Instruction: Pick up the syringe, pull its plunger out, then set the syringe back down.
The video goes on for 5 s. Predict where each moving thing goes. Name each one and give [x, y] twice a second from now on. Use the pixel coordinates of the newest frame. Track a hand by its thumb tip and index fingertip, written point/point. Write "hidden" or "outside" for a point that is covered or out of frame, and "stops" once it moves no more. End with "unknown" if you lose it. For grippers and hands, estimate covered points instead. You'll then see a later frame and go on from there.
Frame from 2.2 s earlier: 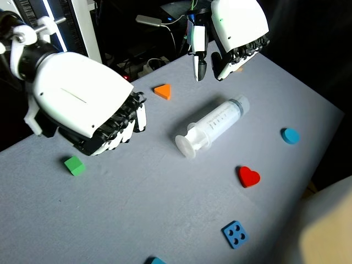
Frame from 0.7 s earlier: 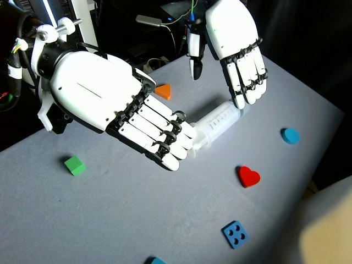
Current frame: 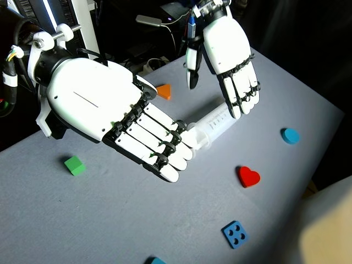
clear plastic syringe: [213, 126] [213, 126] [213, 126] [213, 126] [213, 126] [213, 126] [213, 126] [213, 126] [212, 125] [211, 120] [210, 118]
right robot hand: [191, 89]/[237, 118] [184, 97]/[234, 122] [187, 104]/[236, 127] [191, 110]/[237, 132] [193, 116]/[237, 137] [193, 121]/[234, 141] [192, 125]/[232, 144] [193, 125]/[232, 146] [193, 125]/[228, 143] [190, 124]/[222, 137] [189, 125]/[222, 137]

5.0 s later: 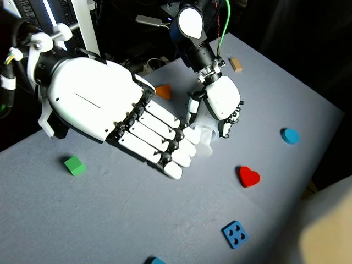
clear plastic syringe: [210, 118] [213, 116] [218, 114] [223, 114] [224, 113] [224, 112] [226, 112] [227, 112] [227, 112] [226, 112] [223, 113]
left robot hand: [155, 94]/[199, 141] [149, 75]/[199, 122] [137, 106]/[197, 144] [150, 120]/[212, 146] [156, 113]/[216, 146] [166, 113]/[222, 143] [177, 119]/[230, 147] [184, 124]/[237, 148] [188, 125]/[241, 146] [188, 124]/[239, 144] [187, 124]/[231, 144]
right robot hand: [189, 125]/[222, 137] [192, 119]/[224, 140] [196, 117]/[224, 144] [199, 111]/[227, 144] [199, 108]/[227, 142] [199, 108]/[228, 142] [200, 108]/[230, 142] [201, 108]/[231, 141] [201, 108]/[231, 140] [200, 108]/[230, 140] [198, 108]/[228, 140]

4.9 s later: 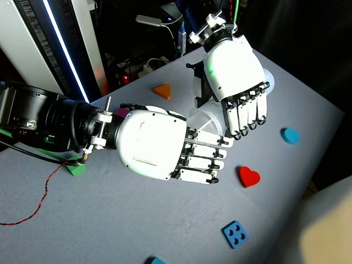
clear plastic syringe: [223, 113] [221, 113] [216, 117] [212, 117] [210, 121] [208, 122] [207, 123] [208, 123] stops
left robot hand: [187, 124]/[233, 144] [187, 123]/[222, 144] [183, 126]/[206, 147] [176, 130]/[199, 152] [168, 137]/[193, 160] [162, 143]/[188, 165] [159, 146]/[184, 168] [159, 146]/[192, 172] [161, 146]/[207, 179] [160, 130]/[217, 176] [154, 92]/[218, 158]
right robot hand: [198, 108]/[228, 140] [196, 109]/[225, 141] [195, 109]/[223, 142] [196, 108]/[226, 141] [202, 104]/[233, 138] [205, 103]/[237, 136] [207, 102]/[238, 134] [209, 101]/[239, 133] [210, 102]/[240, 132] [210, 102]/[239, 131] [207, 104]/[235, 130]

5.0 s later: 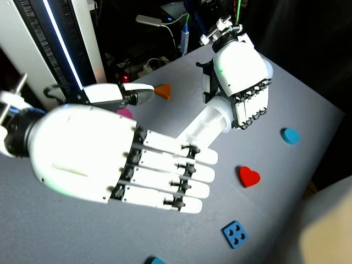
clear plastic syringe: [210, 122] [200, 126] [198, 130] [197, 133] [196, 133] [195, 135] [194, 139] stops
left robot hand: [154, 92]/[218, 158] [145, 97]/[208, 164] [141, 102]/[203, 167] [142, 103]/[203, 168] [140, 105]/[201, 167] [139, 107]/[200, 166] [139, 107]/[199, 166] [139, 107]/[200, 166] [138, 107]/[200, 166] [137, 113]/[188, 164] [135, 125]/[160, 158]
right robot hand: [207, 104]/[235, 130] [202, 108]/[226, 131] [200, 112]/[220, 136] [197, 118]/[217, 141] [196, 119]/[216, 142] [194, 121]/[215, 145] [186, 126]/[219, 153] [176, 127]/[217, 156] [174, 125]/[220, 155] [183, 122]/[224, 150] [204, 118]/[226, 137]

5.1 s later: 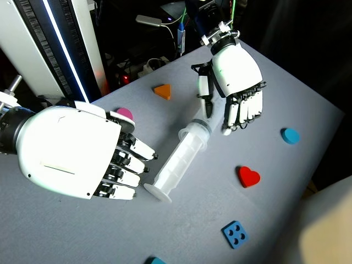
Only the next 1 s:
left robot hand: [134, 128]/[155, 157] [133, 136]/[152, 158] [132, 144]/[149, 159]
right robot hand: [208, 118]/[226, 134] [207, 117]/[223, 126] [207, 117]/[220, 117]

